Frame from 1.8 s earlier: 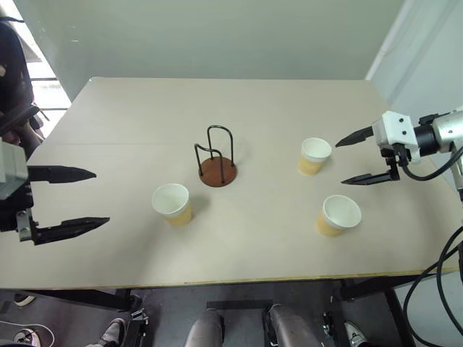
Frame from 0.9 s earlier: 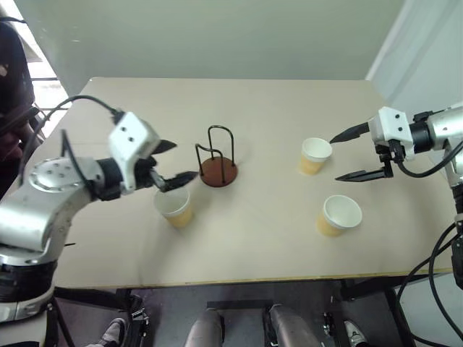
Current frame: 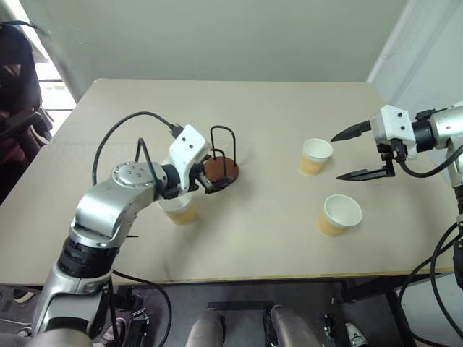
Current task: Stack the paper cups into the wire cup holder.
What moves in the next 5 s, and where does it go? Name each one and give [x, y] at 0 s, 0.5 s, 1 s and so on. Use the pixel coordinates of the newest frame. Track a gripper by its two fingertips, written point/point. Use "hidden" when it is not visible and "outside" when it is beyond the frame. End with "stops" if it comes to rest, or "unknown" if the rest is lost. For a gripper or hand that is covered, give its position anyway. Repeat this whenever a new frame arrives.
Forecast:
wire cup holder with wooden base: [220, 160] [226, 158] [229, 158] [231, 158] [239, 164] [255, 182] [269, 217] [272, 235] stops
tan paper cup: [176, 203] [182, 202] [184, 202] [186, 202] [187, 202] [188, 202] [188, 202] hidden hidden hidden [187, 202]
tan paper cup: [341, 215] [344, 215] [346, 217] stops
tan paper cup: [316, 156] [320, 158] [322, 158] stops
left gripper: [214, 155]/[234, 179] [224, 153]/[242, 171] [230, 152]/[246, 166] [237, 152]/[250, 160] [245, 162]/[249, 166] [259, 183]/[261, 187] [271, 222]/[271, 226] [272, 242]/[271, 246] [271, 237]/[267, 255] [268, 223]/[260, 262] [253, 219]/[246, 256]
right gripper: [331, 141]/[336, 178] [333, 142]/[339, 179] [335, 142]/[340, 180] [337, 142]/[341, 180] [339, 143]/[343, 180] [349, 143]/[351, 182] [357, 144]/[358, 183] stops

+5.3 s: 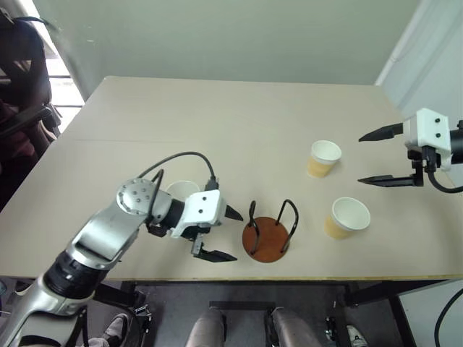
tan paper cup: [185, 202] [181, 203] [179, 203] [178, 203] [177, 203] [187, 179] [220, 129] [277, 131] [291, 177] [286, 184] [281, 190]
left gripper: [244, 220]/[237, 260] [208, 204]/[202, 249] [178, 189]/[175, 229] [176, 192]/[172, 230] [185, 203]/[182, 227] [190, 186]/[194, 195] [214, 132]/[226, 148] [267, 134]/[277, 154] [281, 176]/[288, 198] [277, 184]/[282, 204] [273, 192]/[275, 210]
right gripper: [358, 141]/[357, 180] [355, 138]/[354, 178] [352, 137]/[351, 177] [351, 138]/[351, 177] [350, 140]/[350, 179] [352, 141]/[352, 180] [355, 141]/[354, 180] [359, 142]/[357, 182] [369, 153]/[370, 196] [383, 143]/[383, 192] [398, 133]/[396, 189]

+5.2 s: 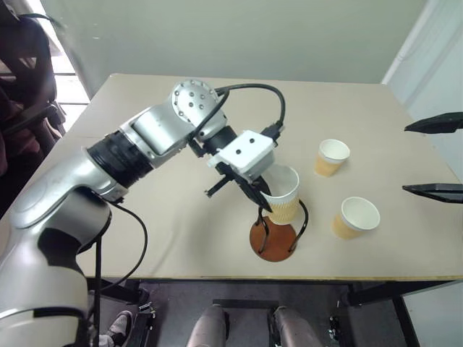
wire cup holder with wooden base: [276, 234] [276, 234] [279, 236] [277, 236] [274, 235] [273, 233] [272, 233] [271, 234] [270, 235] stops
tan paper cup: [279, 193] [283, 195] [283, 226] [281, 227] [278, 226] [276, 224] [275, 224] [274, 225] [273, 226] stops
tan paper cup: [357, 218] [358, 218] [360, 219] [358, 219] [355, 217] [352, 214] [349, 210] [341, 190] [333, 171] [316, 173] [296, 189]
tan paper cup: [332, 158] [333, 158] [335, 158] [332, 158] [329, 157] [326, 156] [325, 156] [323, 156] stops
left gripper: [271, 195]/[273, 213] [275, 197]/[276, 214] [298, 194]/[264, 225] [241, 159]/[223, 200] [198, 142]/[194, 189] [185, 148]/[187, 195] [182, 152]/[186, 198] [178, 159]/[182, 204] [174, 165]/[178, 209] [169, 165]/[176, 208] [167, 169]/[174, 211]
right gripper: [404, 129]/[402, 187] [407, 128]/[402, 186] [402, 129]/[396, 186] [384, 171]/[386, 220] [367, 202]/[375, 244] [352, 209]/[363, 249] [345, 207]/[354, 244] [351, 188]/[348, 220] [356, 169]/[342, 195] [348, 171]/[329, 195] [318, 189]/[306, 209]

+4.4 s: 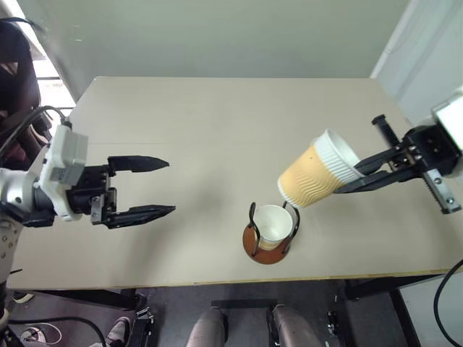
tan paper cup: [320, 170] [300, 186] [286, 198] [281, 203] [276, 208] [276, 208] [271, 217] [269, 221] stops
left gripper: [169, 165]/[176, 207] [167, 168]/[174, 211] [166, 172]/[174, 216] [166, 173]/[174, 216] [166, 173]/[174, 217] [167, 171]/[174, 215] [167, 169]/[174, 212] [161, 167]/[170, 211] [155, 164]/[166, 209] [151, 166]/[163, 211] [149, 166]/[162, 211]
right gripper: [354, 167]/[333, 192] [324, 186]/[310, 206] [303, 199]/[296, 216] [295, 202]/[294, 218] [288, 206]/[293, 220] [277, 197]/[299, 241] [267, 197]/[291, 243] [285, 172]/[299, 212] [311, 141]/[311, 171] [314, 148]/[310, 176] [314, 160]/[310, 172]

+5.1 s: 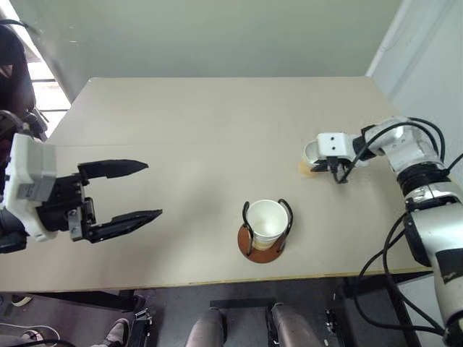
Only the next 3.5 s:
tan paper cup: [315, 158] [318, 116] [292, 162] [275, 192] [272, 200] [266, 211] [262, 217] [262, 217]
left gripper: [148, 166]/[162, 211] [156, 163]/[167, 208] [159, 164]/[168, 208] [157, 163]/[167, 207] [156, 163]/[166, 207] [156, 163]/[165, 207] [156, 163]/[165, 207] [138, 167]/[150, 212]
right gripper: [313, 163]/[310, 171] [338, 116]/[320, 135] [308, 164]/[297, 181] [289, 195]/[282, 211] [285, 199]/[283, 217] [276, 202]/[286, 228] [276, 184]/[296, 226] [319, 145]/[331, 186]

